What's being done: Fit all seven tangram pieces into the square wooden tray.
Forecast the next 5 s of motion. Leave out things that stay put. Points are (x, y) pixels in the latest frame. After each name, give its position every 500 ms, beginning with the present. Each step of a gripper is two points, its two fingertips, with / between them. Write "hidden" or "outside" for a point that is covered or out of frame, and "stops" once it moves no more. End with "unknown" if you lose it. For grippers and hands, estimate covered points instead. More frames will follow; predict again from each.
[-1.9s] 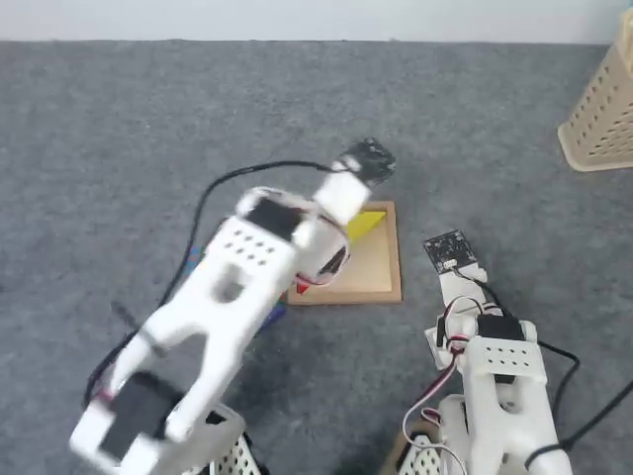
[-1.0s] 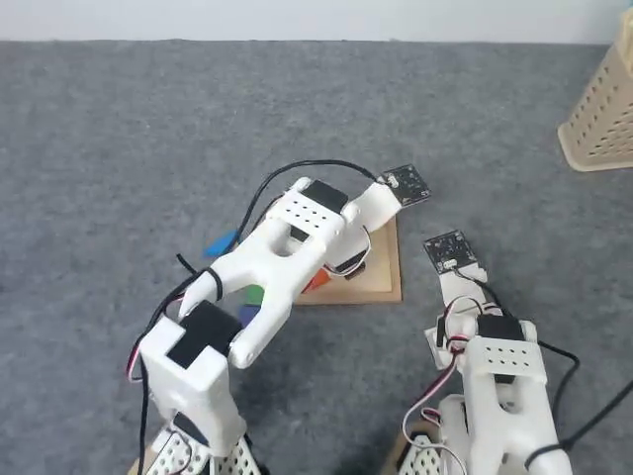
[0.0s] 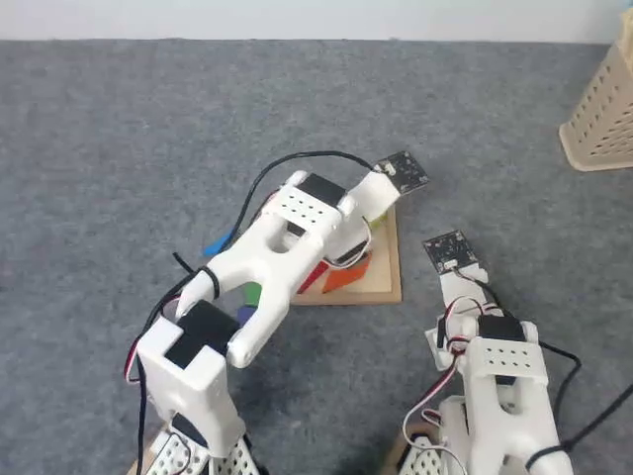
left gripper: (324, 247)/(346, 265) (332, 253)/(351, 269) (340, 258)/(357, 274) (344, 262)/(359, 277) (334, 264)/(348, 278) (316, 261)/(331, 276) (312, 258)/(327, 274) (323, 258)/(338, 273) (247, 253)/(268, 260) (202, 249)/(228, 252) (212, 251)/(238, 254)

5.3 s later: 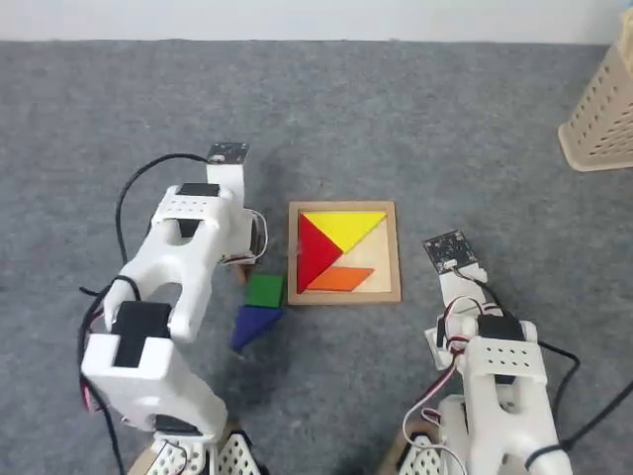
small brown triangle: (238, 266) hidden hidden hidden hidden (356, 254) (356, 255) (354, 257) (349, 260) (344, 260) (340, 258)
left gripper: (223, 254)/(247, 257) (260, 239)/(279, 246) (326, 240)/(341, 255) (349, 247)/(362, 264) (350, 247)/(363, 263) (345, 240)/(358, 257) (346, 233)/(361, 249) (347, 236)/(363, 251) (349, 247)/(365, 262) (343, 241)/(359, 256) (329, 230)/(345, 244)

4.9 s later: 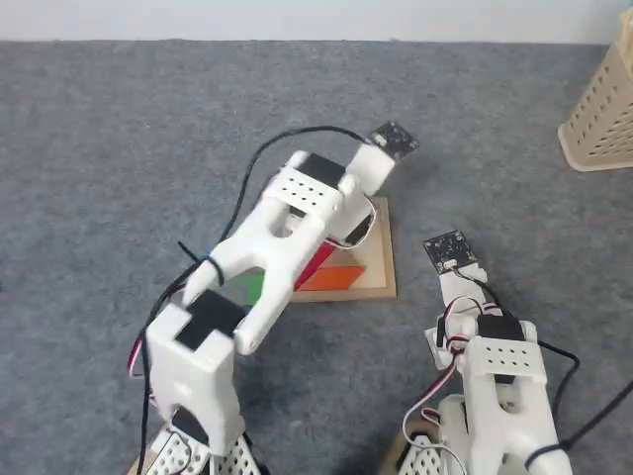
left gripper: (331, 228)/(347, 242) (320, 237)/(336, 252) (326, 261)/(341, 276) (320, 252)/(335, 268) (329, 247)/(345, 263) (341, 255)/(355, 271) (335, 256)/(354, 275) (328, 254)/(349, 274) (250, 259)/(272, 270) (122, 269)/(148, 265) (90, 309)/(117, 302)
right gripper: (441, 336)/(461, 332) (441, 336)/(461, 332) (441, 336)/(461, 332) (441, 336)/(461, 332) (441, 336)/(461, 332) (441, 336)/(461, 332) (441, 336)/(461, 332) (441, 336)/(461, 332) (417, 328)/(437, 321) (378, 315)/(398, 303) (280, 298)/(288, 269)

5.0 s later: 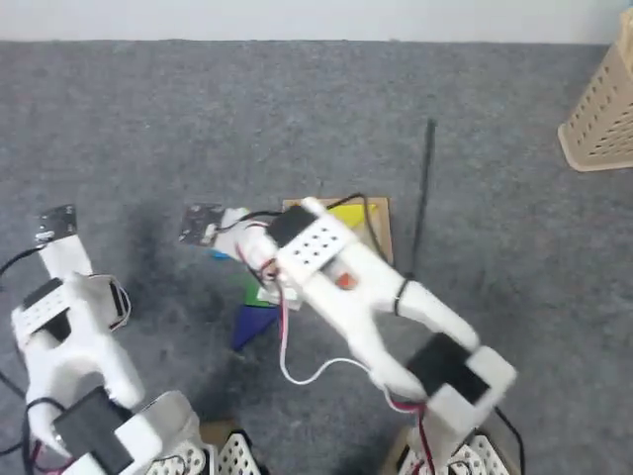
green square: (264, 290) hidden hidden hidden hidden hidden hidden hidden hidden hidden (367, 241)
right gripper: (280, 298)/(288, 269) (266, 304)/(268, 268) (259, 309)/(261, 272) (256, 311)/(258, 279) (267, 282)/(274, 251) (279, 253)/(291, 224) (346, 241)/(358, 212) (360, 248)/(373, 219) (360, 250)/(373, 222) (360, 250)/(373, 221) (357, 244)/(371, 214)

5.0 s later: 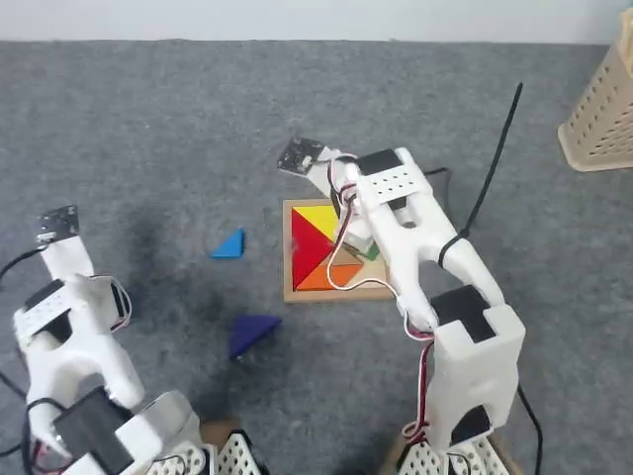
right gripper: (357, 244)/(371, 214) (368, 232)/(385, 209) (358, 246)/(375, 224) (337, 266)/(354, 244) (315, 287)/(332, 264) (272, 339)/(280, 312) (254, 360)/(257, 328) (238, 349)/(241, 320) (231, 332)/(237, 307) (252, 307)/(260, 282) (314, 277)/(327, 266)

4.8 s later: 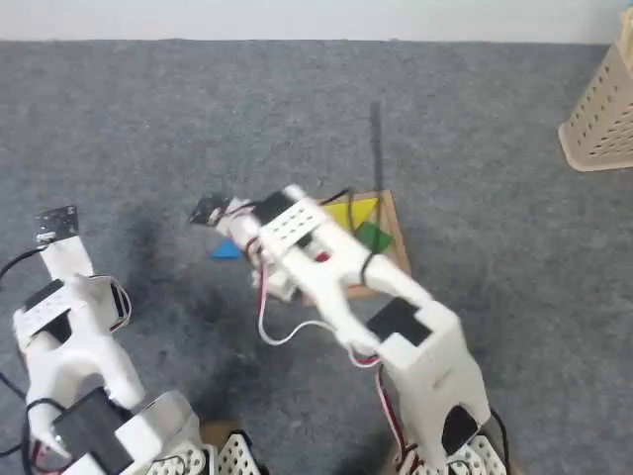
dark purple triangle: hidden (362, 264) (361, 271) (362, 275) (361, 274) (359, 272) (358, 271) (356, 271) (355, 271) hidden (371, 246)
right gripper: (278, 289)/(289, 265) (367, 260)/(385, 266) (367, 261)/(385, 271) (365, 254)/(386, 266) (367, 266)/(388, 267) (369, 277)/(390, 268) (371, 288)/(392, 269) (350, 269)/(373, 251) (341, 267)/(363, 248) (351, 275)/(370, 256) (366, 259)/(385, 242)

